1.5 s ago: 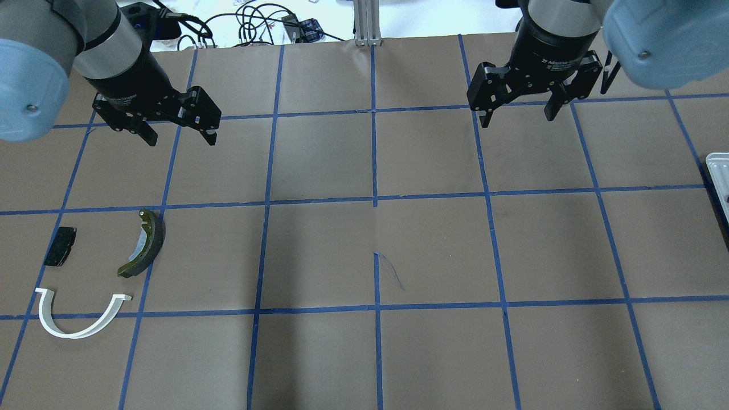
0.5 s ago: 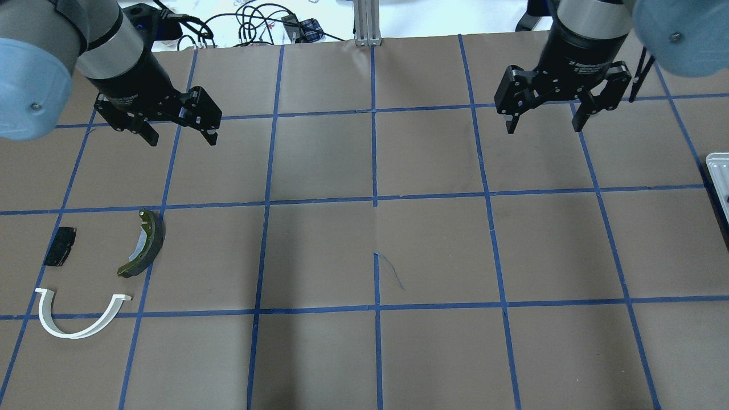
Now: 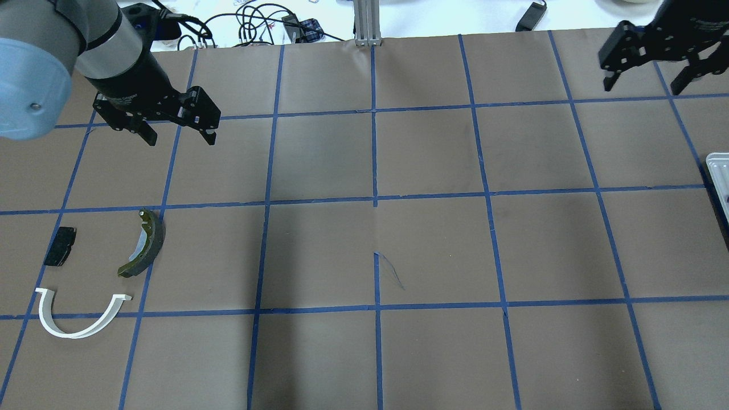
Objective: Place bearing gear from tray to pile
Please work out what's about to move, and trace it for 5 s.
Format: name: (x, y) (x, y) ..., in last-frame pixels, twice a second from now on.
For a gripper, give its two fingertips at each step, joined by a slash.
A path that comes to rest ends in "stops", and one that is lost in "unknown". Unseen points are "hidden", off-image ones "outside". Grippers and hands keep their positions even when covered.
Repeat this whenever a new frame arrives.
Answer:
robot's right gripper: (627, 83)/(691, 85) outside outside outside outside outside outside outside outside outside outside

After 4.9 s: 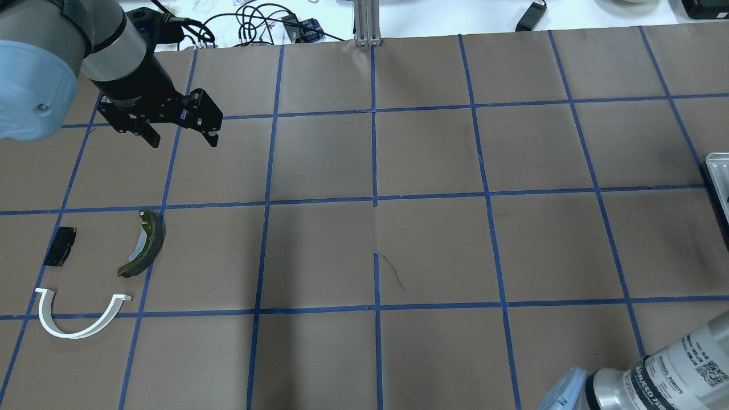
small black bearing gear: hidden hidden hidden (542, 128) (425, 176) (367, 214) (341, 235) stops
robot's left gripper: (161, 143)/(214, 142) (159, 143)/(213, 142) (162, 144)/(215, 143) (163, 145)/(216, 144) (163, 146)/(216, 145) (164, 148)/(217, 147) (165, 145)/(217, 143) (207, 153)/(256, 150) (285, 194)/(329, 191) (311, 216)/(352, 215) (320, 224)/(359, 224)
robot's right gripper: outside outside (716, 138)/(727, 135) (546, 126)/(557, 124) (404, 185)/(415, 184) (344, 234)/(355, 234) (342, 200)/(376, 201) (441, 143)/(486, 146) (570, 129)/(617, 125) (678, 164)/(715, 142) outside

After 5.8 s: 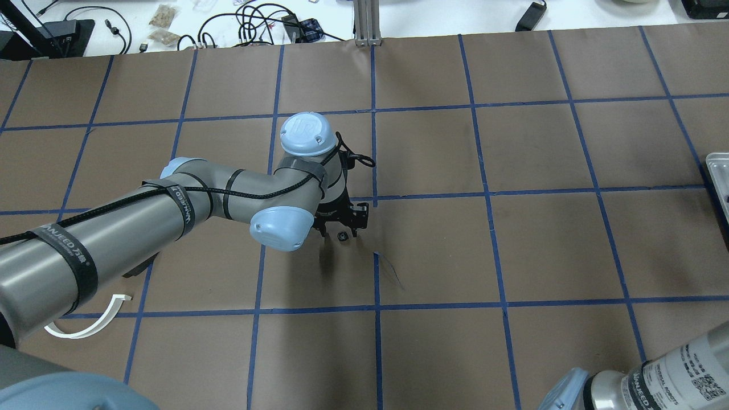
small black bearing gear: (342, 237) (342, 235) (332, 215) (273, 186) (185, 175) (118, 181) (99, 212) (109, 228) (113, 238) stops
small black bearing gear: hidden hidden hidden hidden hidden hidden (581, 146) (442, 175) (346, 225) (335, 235) (335, 237)
robot's left gripper: (326, 233)/(355, 233) (334, 234)/(350, 234) (334, 220)/(344, 220) (276, 163)/(286, 162) (178, 151)/(189, 151) (109, 179)/(118, 180) (94, 212)/(103, 213) (109, 231)/(118, 231) (110, 235)/(119, 236) (96, 228)/(120, 229) (103, 172)/(144, 172)
robot's right gripper: outside outside outside outside outside (716, 158)/(719, 149) (590, 141)/(597, 134) (432, 175)/(442, 170) (348, 227)/(359, 225) (341, 228)/(359, 225) (376, 144)/(424, 142)

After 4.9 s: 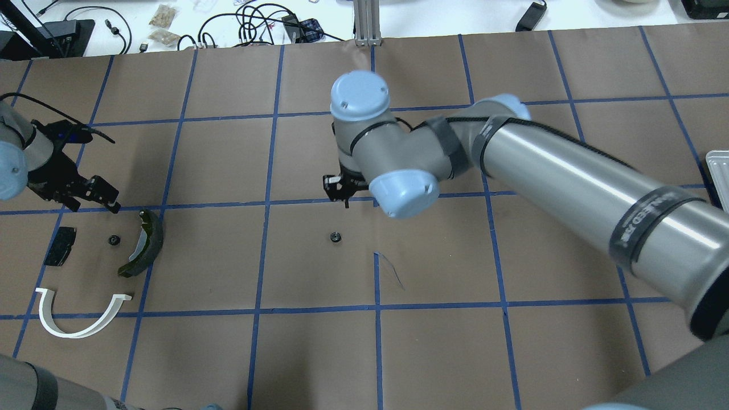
small black bearing gear: (335, 237) (335, 237) (335, 237) (335, 237) (335, 237) (335, 237) (335, 237) (335, 237) (316, 203) (253, 158) (197, 165)
robot's left gripper: (94, 180)/(134, 180) (200, 159)/(244, 155) (277, 189)/(320, 183) (308, 216)/(349, 211) (314, 233)/(352, 229) (317, 237)/(351, 234) (320, 239)/(350, 236) (330, 240)/(341, 239) (318, 210)/(329, 209) (230, 148)/(241, 147) (110, 163)/(121, 163)
robot's right gripper: (368, 156)/(414, 154) (444, 116)/(503, 113) (478, 106)/(537, 100) (495, 103)/(554, 97) (497, 101)/(556, 98) (496, 107)/(556, 104) (489, 109)/(549, 107) stops

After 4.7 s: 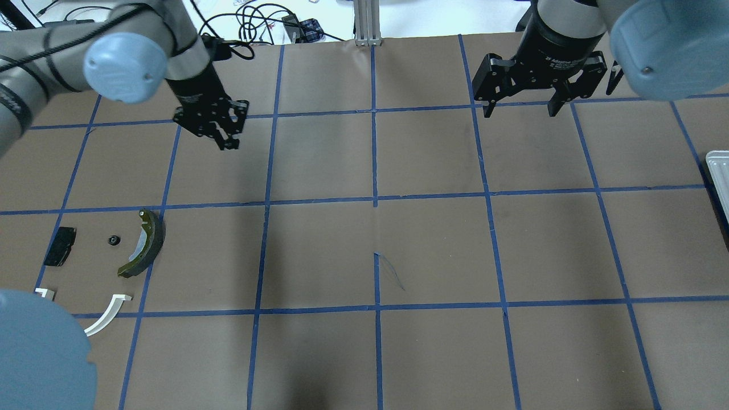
small black bearing gear: (229, 145) (182, 174) (136, 204) (100, 229) (99, 239) stops
robot's left gripper: (187, 145)/(198, 144) (89, 180)/(99, 179) (89, 214)/(98, 214) (96, 232)/(105, 232) (93, 241)/(101, 241) (91, 241)/(106, 242) (69, 223)/(101, 224) (70, 161)/(113, 162) (120, 133)/(169, 135) (154, 136)/(207, 140) (163, 157)/(217, 161)

